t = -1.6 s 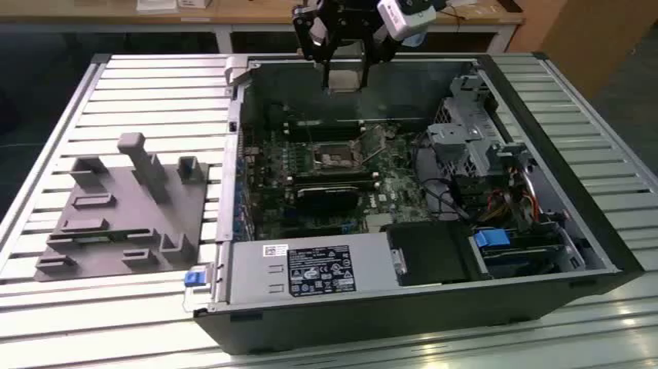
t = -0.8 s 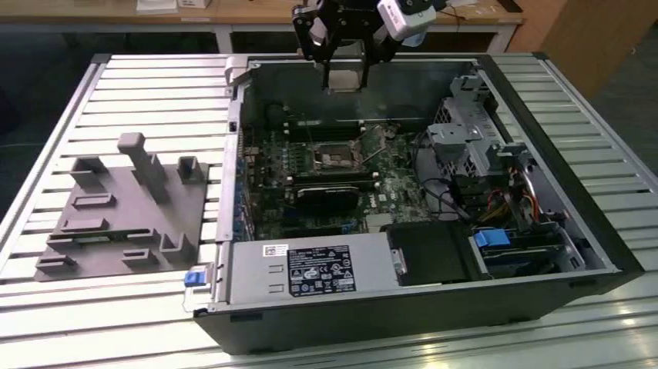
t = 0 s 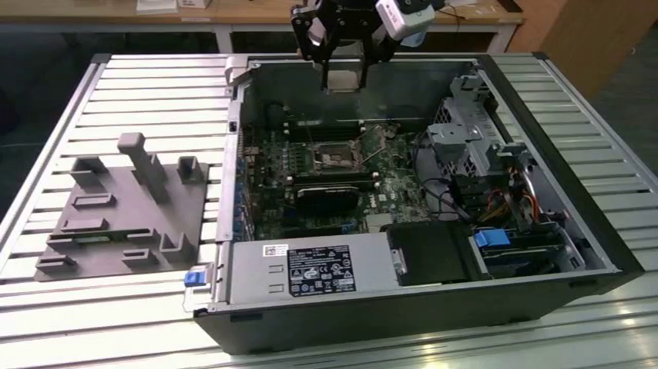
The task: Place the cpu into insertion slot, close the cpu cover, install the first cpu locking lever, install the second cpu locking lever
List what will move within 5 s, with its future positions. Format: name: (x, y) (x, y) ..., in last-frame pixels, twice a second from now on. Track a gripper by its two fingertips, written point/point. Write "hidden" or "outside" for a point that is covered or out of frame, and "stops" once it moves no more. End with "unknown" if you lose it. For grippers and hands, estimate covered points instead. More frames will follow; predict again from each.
silver cpu chip: (342, 81) (342, 85) (342, 89) (341, 93) (341, 96) (342, 98) (342, 100) stops
gripper: (358, 94)/(328, 94) (358, 95)/(328, 95) (357, 100)/(327, 100) (356, 104)/(327, 105) (356, 109)/(327, 108) (357, 112)/(328, 110) (357, 114)/(329, 110) (358, 116)/(330, 110) stops

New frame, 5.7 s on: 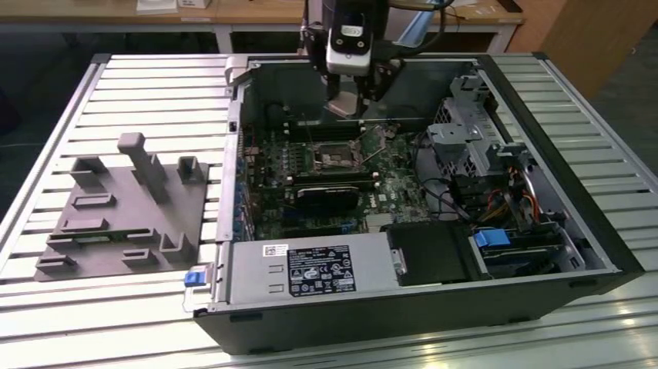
silver cpu chip: (344, 105) (345, 105) (345, 106) (345, 107) (346, 108) (346, 110) (346, 111) (347, 113) (347, 116) stops
gripper: (360, 122)/(336, 109) (360, 123)/(338, 108) (359, 124)/(339, 109) (359, 126)/(341, 109) (359, 127)/(342, 109) (358, 129)/(344, 110) (357, 131)/(345, 112) (356, 133)/(347, 114) (355, 136)/(348, 116) stops

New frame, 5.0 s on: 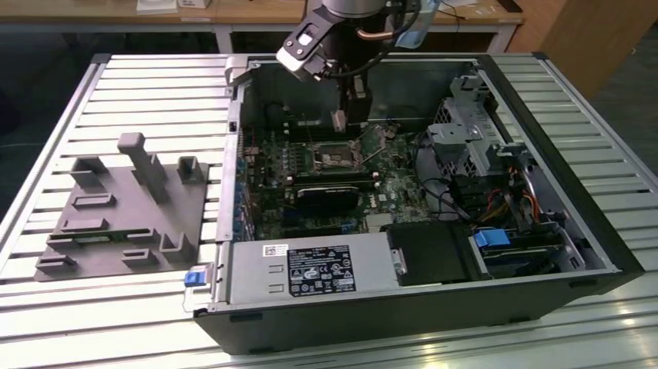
silver cpu chip: (347, 120) (346, 123) (345, 126) (344, 129) (343, 132) (342, 135) (341, 138) (341, 141) (340, 145) (339, 148) (337, 151)
gripper: (352, 140)/(347, 120) (351, 143)/(346, 123) (351, 147)/(346, 127) (350, 150)/(345, 131) (349, 152)/(345, 133) (348, 153)/(344, 135) (346, 156)/(342, 138) (345, 160)/(341, 141) (343, 162)/(339, 143) (342, 164)/(338, 146) (340, 167)/(337, 148)

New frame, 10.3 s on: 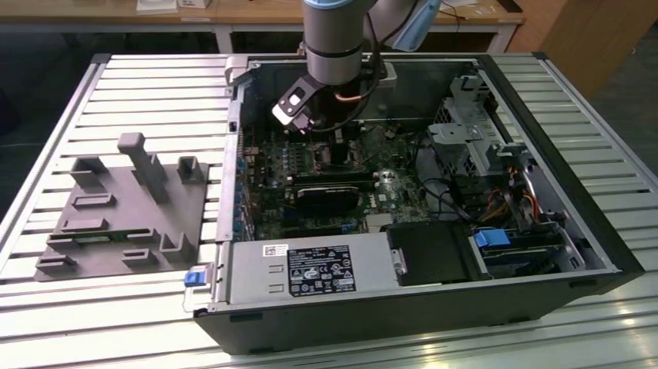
gripper: (338, 170)/(334, 149) (338, 166)/(335, 145) (338, 166)/(335, 146) (337, 162)/(336, 151) (337, 159)/(336, 154) (336, 156)/(336, 156) (337, 154)/(337, 154) (338, 147)/(337, 147) (338, 139)/(338, 139) stops

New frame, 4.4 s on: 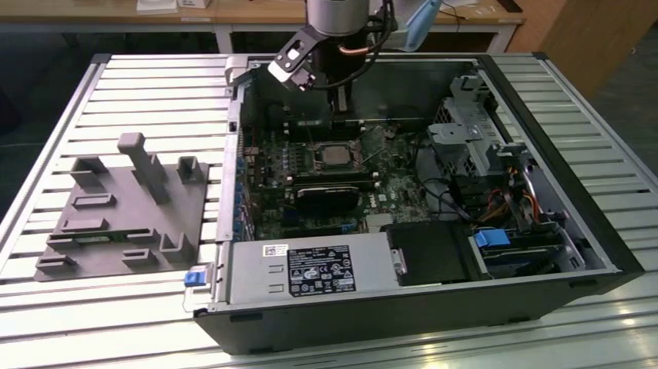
gripper: (339, 135)/(339, 135) (339, 134)/(339, 134) (339, 134)/(339, 134) (339, 134)/(339, 134) (339, 134)/(339, 134) (340, 134)/(340, 134) (347, 134)/(347, 134) (355, 133)/(355, 133) (365, 133)/(365, 133) (375, 132)/(375, 132) (385, 132)/(385, 132)

